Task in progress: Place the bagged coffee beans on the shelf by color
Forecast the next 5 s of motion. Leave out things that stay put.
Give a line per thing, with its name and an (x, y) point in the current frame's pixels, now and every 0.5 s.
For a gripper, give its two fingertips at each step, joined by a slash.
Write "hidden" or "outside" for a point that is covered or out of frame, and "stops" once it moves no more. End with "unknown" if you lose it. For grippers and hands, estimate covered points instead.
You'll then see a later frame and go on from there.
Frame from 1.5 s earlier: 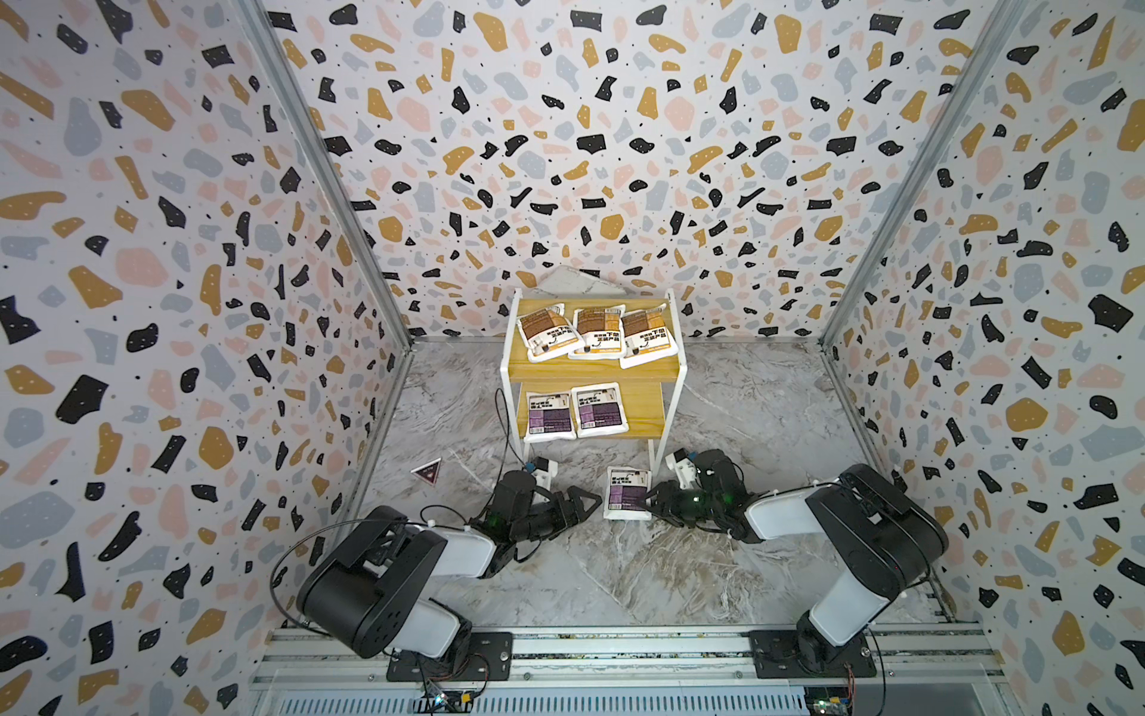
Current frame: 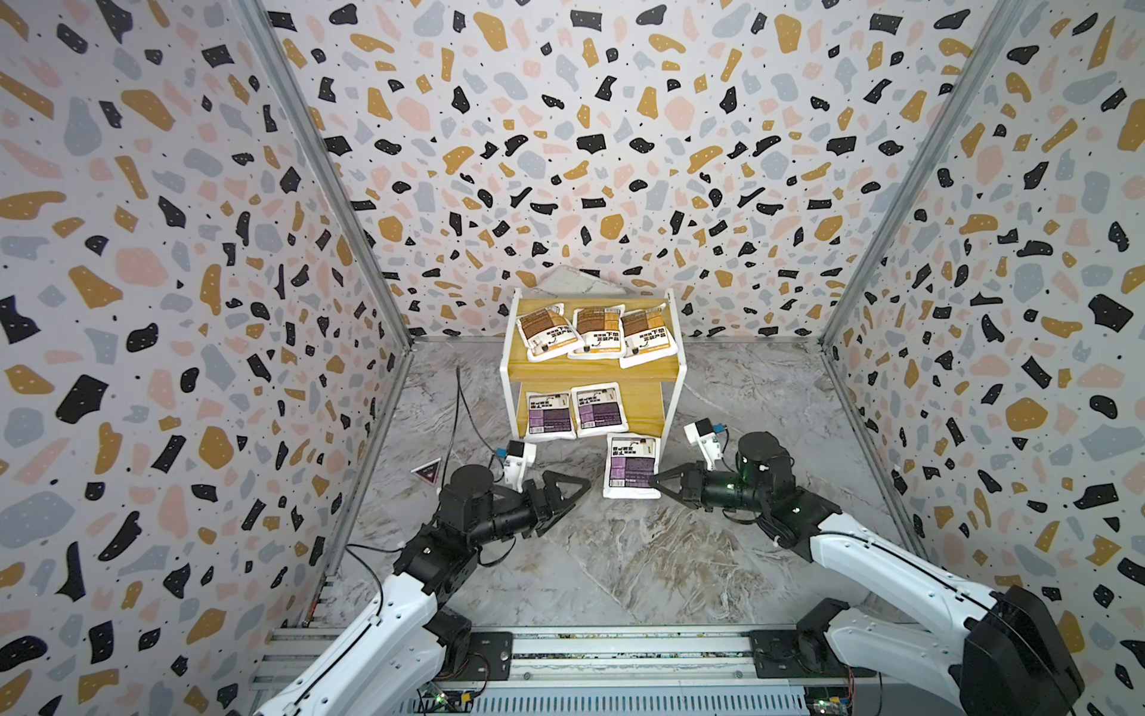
purple and white coffee bag: (632, 465) (626, 451) (621, 440) (621, 440) (612, 436) (609, 429) (613, 416) (625, 406) (637, 406) stops
robot's left gripper: (573, 503)/(589, 484) (582, 480)/(594, 465) (591, 465)/(599, 455) (598, 458)/(600, 455) (593, 452)/(593, 452) (594, 441)/(595, 440) (597, 430)/(598, 429) (613, 413)/(614, 412) (626, 416)/(627, 415) (617, 428)/(635, 415) (591, 441)/(627, 426)
robot's right gripper: (650, 481)/(650, 482) (643, 465)/(643, 465) (638, 454)/(638, 454) (637, 454)/(637, 454) (636, 449)/(641, 455) (668, 455)/(676, 460) (677, 461)/(686, 466) stops

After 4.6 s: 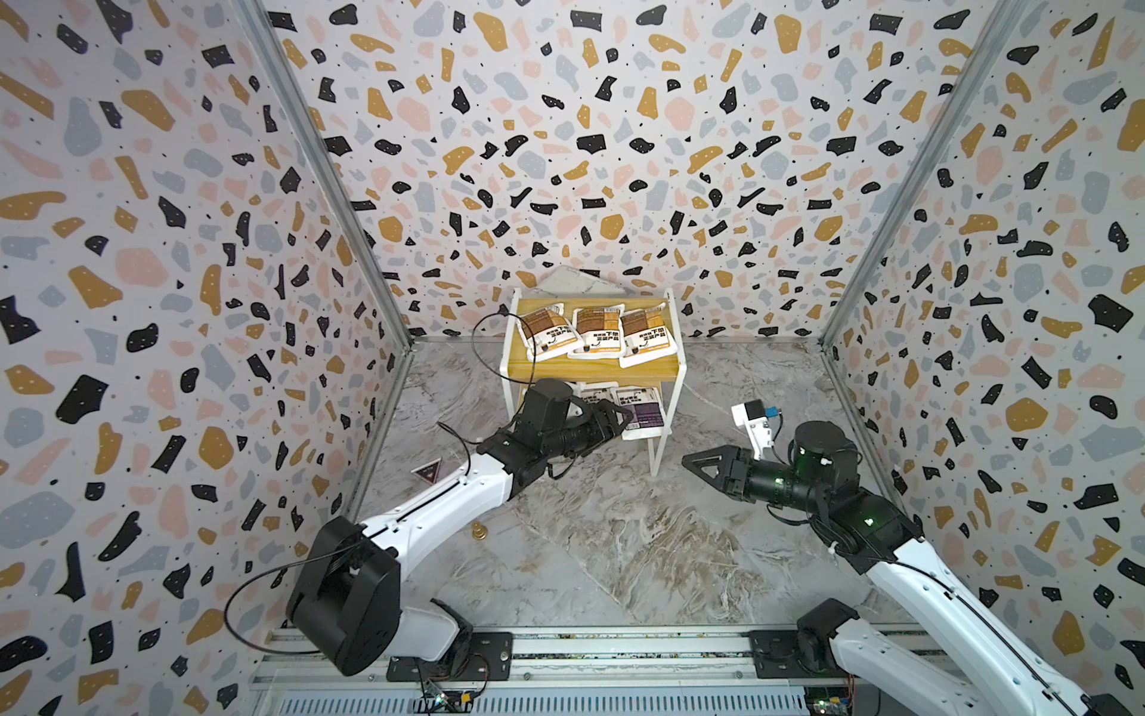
robot's left gripper: (611, 430)/(633, 415) (585, 446)/(623, 432) (532, 475)/(573, 473) (489, 484)/(538, 479) (439, 461)/(487, 448) (435, 451)/(480, 439) (453, 449)/(497, 446) stops
robot's right gripper: (683, 459)/(692, 466) (681, 459)/(690, 466) (678, 426)/(691, 432) (731, 428)/(752, 432) (755, 448)/(783, 448) (757, 447)/(785, 447) stops

